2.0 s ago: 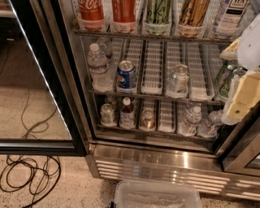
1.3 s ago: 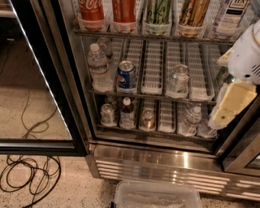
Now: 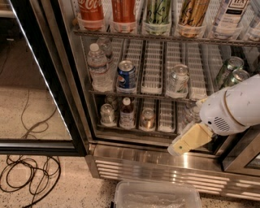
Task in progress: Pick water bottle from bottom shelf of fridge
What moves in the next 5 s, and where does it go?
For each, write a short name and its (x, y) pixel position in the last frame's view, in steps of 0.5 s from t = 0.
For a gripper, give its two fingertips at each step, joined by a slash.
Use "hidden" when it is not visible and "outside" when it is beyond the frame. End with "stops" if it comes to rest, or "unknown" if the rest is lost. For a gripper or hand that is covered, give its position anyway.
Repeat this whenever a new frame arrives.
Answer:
robot gripper: (170, 152)/(196, 103) (164, 156)/(194, 114) (157, 169)/(190, 136) (154, 162)/(189, 139) (153, 160)/(188, 140) (161, 152)/(200, 135) (169, 145)/(211, 131) (168, 144)/(209, 130) (167, 138)/(210, 128) (167, 132)/(211, 126) (167, 130)/(208, 126)

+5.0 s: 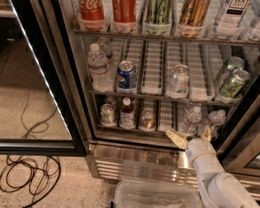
robot gripper: (167, 130)/(208, 126) (169, 129)/(206, 127) (171, 128)/(206, 127) (171, 127)/(205, 127) (173, 125)/(201, 125) (173, 122)/(201, 123) (173, 119)/(201, 121) (174, 118)/(202, 120) (173, 118)/(201, 120) (179, 118)/(199, 120) (181, 118)/(201, 119)

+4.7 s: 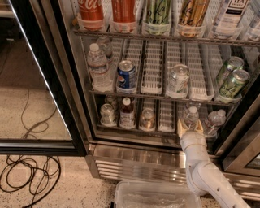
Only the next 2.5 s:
clear water bottle: (189, 121) (192, 120) (197, 120) (201, 122) (200, 126) (200, 128)
clear water bottle: (188, 111) (188, 112) (189, 113) (189, 115) (190, 118) (191, 121)
robot gripper: (180, 119)/(199, 120) (182, 117)/(202, 119) (186, 116)/(207, 119) (189, 117)/(211, 122) (190, 123)/(212, 125) (190, 127)/(212, 128)

